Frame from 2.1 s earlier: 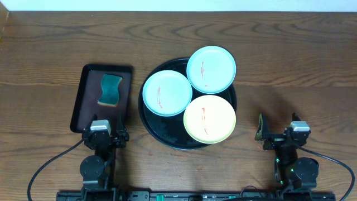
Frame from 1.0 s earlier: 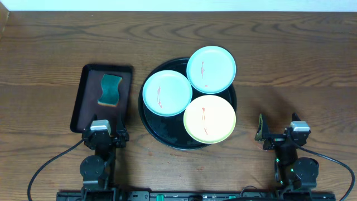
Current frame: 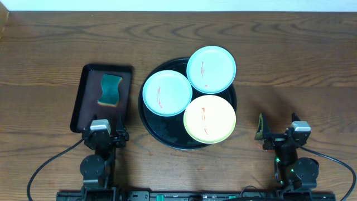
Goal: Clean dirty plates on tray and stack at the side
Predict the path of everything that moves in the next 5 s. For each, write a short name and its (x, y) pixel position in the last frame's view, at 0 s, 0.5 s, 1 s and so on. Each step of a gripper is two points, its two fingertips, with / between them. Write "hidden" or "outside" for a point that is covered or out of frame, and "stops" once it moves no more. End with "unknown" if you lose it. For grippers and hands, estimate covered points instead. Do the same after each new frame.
robot's left gripper: (103, 115)/(126, 114) (93, 93)/(118, 90) (90, 82)/(116, 79) (99, 80)/(123, 77) (97, 72)/(121, 70) (95, 74)/(119, 71) (99, 77)/(122, 74) (99, 77)/(122, 74) (95, 79)/(117, 76) (105, 87)/(122, 87) (106, 90)/(122, 89)
robot's right gripper: (261, 114)/(290, 113) (263, 101)/(293, 100) (253, 78)/(282, 78) (241, 60)/(262, 60) (210, 60)/(226, 62) (188, 82)/(195, 82) (187, 90)/(193, 90) (190, 94)/(193, 94) (191, 93)/(191, 93) stops

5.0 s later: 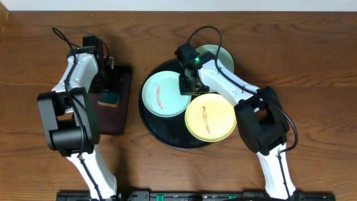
green and yellow sponge: (110, 90) (110, 90) (109, 88) (112, 83) (129, 80) (151, 86) (160, 90) (163, 89) (157, 94) (156, 94) (163, 92)
robot's left gripper: (106, 90)/(122, 89) (115, 88)/(118, 88) (114, 86)/(115, 86) (116, 78)/(118, 77) (125, 73)/(127, 73) (160, 81)/(162, 81) (167, 94)/(169, 94) (168, 83)/(169, 83) (164, 94)/(165, 94) (160, 91)/(161, 91) (169, 86)/(170, 86)

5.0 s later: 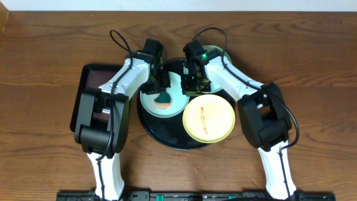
green and yellow sponge: (163, 92) (158, 97) (162, 93) (157, 96) (164, 93) (147, 85) (132, 74) (118, 73) (112, 73) stops
light blue plate: (165, 94) (163, 98) (163, 98) (163, 98) (163, 99) (163, 98) (163, 98) (167, 90) (170, 76) (171, 67) (175, 70)
light blue plate: (208, 69) (200, 65) stops
yellow plate: (209, 118) (212, 113) stops
robot's left gripper: (169, 86)/(170, 86) (166, 95)/(167, 95) (166, 88)/(167, 88) (164, 97)/(166, 97) (169, 83)/(170, 83) (151, 81)/(152, 80) (133, 65)/(135, 64) (118, 65)/(119, 65) (110, 66)/(112, 66) stops
robot's right gripper: (188, 95)/(188, 95) (186, 95)/(186, 95) (186, 96)/(186, 96) (186, 95)/(186, 95) (186, 96)/(186, 96) (186, 96)/(186, 96) (186, 95)/(186, 95) (187, 81)/(187, 81) (192, 67)/(192, 67) stops

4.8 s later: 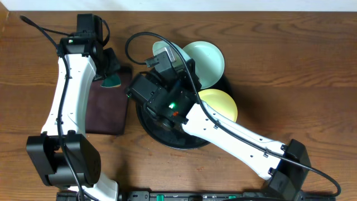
green and yellow sponge: (111, 74) (111, 74) (113, 74) (115, 75) (117, 75) (123, 75) (127, 75) (127, 75) (127, 76) (129, 77) (138, 84)
light blue plate: (173, 64) (178, 80) (213, 84) (249, 88) (265, 95) stops
yellow plate: (211, 113) (211, 113) (211, 113) (211, 113) (211, 113) (211, 113) (211, 113) (209, 113) (190, 112) (180, 113) (179, 112)
robot's left gripper: (111, 68)/(112, 67) (111, 68)/(113, 67) (115, 68)/(116, 67) (117, 68)/(118, 67) (117, 68)/(118, 67) (127, 67)/(128, 67) (129, 67)/(131, 67) (129, 67)/(131, 67) (129, 68)/(131, 67) (130, 69)/(131, 68) (139, 71)/(141, 71)
robot's right gripper: (191, 63)/(191, 63) (197, 70)/(197, 70) (236, 65)/(236, 65) (286, 82)/(286, 82) (289, 99)/(295, 102) (258, 92)/(267, 96) (235, 102)/(244, 103) (234, 109)/(234, 109) (212, 108)/(212, 108) (201, 113)/(208, 114) (202, 113)/(204, 113)

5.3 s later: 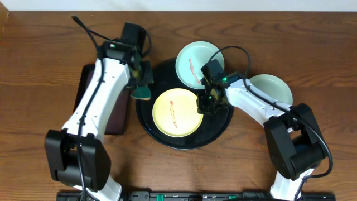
green and yellow sponge: (142, 87) (149, 93) (161, 99) (172, 109) (176, 118) (178, 117) (176, 117) (172, 117) (168, 117) (176, 106) (166, 115)
robot's left gripper: (147, 79)/(149, 79) (154, 83)/(156, 83) (168, 91)/(170, 91) (177, 100)/(179, 99) (185, 111)/(187, 111) (186, 107)/(188, 106) (187, 110)/(188, 110) (180, 99)/(181, 98) (176, 111)/(178, 111) (185, 97)/(187, 97) (173, 110)/(175, 110)

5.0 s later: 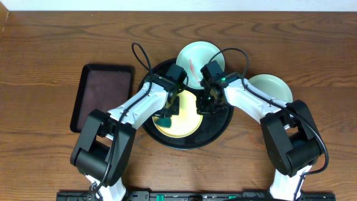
green and yellow sponge: (165, 116) (171, 113) (175, 112) (176, 114) (168, 113) (172, 115) (163, 101) (148, 82) stops
yellow plate: (177, 113) (177, 113) (177, 113) (177, 113) (178, 114) (178, 115) (178, 115) (177, 114) (182, 108) (197, 98) (213, 83)
robot's left gripper: (175, 111)/(177, 111) (189, 105)/(190, 104) (179, 107)/(180, 107) (189, 103)/(190, 103) (169, 109)/(170, 109) (191, 110)/(193, 110) (167, 100)/(168, 100) (152, 71)/(154, 71) (151, 73)/(153, 73) (152, 72)/(154, 71) (152, 70)/(154, 70)
robot's right gripper: (201, 113)/(201, 113) (201, 113)/(201, 113) (201, 114)/(201, 114) (201, 114)/(201, 114) (201, 114)/(201, 114) (202, 114)/(202, 114) (201, 114)/(201, 114) (201, 113)/(201, 113) (200, 111)/(200, 111) (224, 94)/(224, 94) (239, 81)/(239, 81)

